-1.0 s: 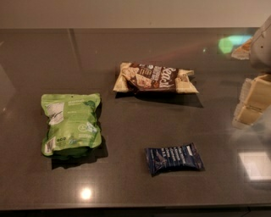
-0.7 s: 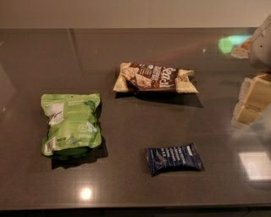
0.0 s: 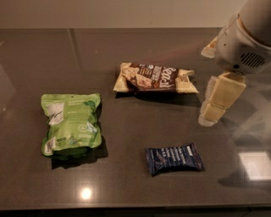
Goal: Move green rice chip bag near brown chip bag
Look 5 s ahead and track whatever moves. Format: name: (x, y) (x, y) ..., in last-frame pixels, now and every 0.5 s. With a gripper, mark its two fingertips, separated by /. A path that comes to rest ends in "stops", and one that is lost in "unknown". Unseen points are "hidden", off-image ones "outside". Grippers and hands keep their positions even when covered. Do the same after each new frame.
green rice chip bag: (72, 125) (72, 125) (72, 125) (72, 125) (72, 125) (71, 125) (71, 124) (74, 119) (84, 108) (105, 83) (133, 73)
robot gripper: (205, 124)/(203, 54) (162, 129)/(168, 62) (119, 136)/(132, 72) (92, 147)/(105, 85) (74, 156)/(88, 95) (69, 159)/(83, 101) (70, 154)/(80, 111) (75, 145)/(81, 117) (83, 133)/(89, 110) (103, 110)/(111, 87) (130, 100)/(138, 78)

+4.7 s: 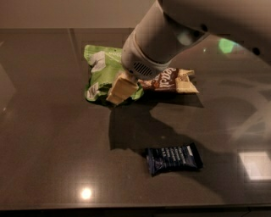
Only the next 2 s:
green rice chip bag: (115, 75) (143, 72) (157, 73) (163, 76) (170, 78)
robot gripper: (112, 103)/(120, 81) (139, 98)/(147, 76) (153, 98)/(161, 77) (160, 101)/(168, 80) (166, 103)/(174, 82)

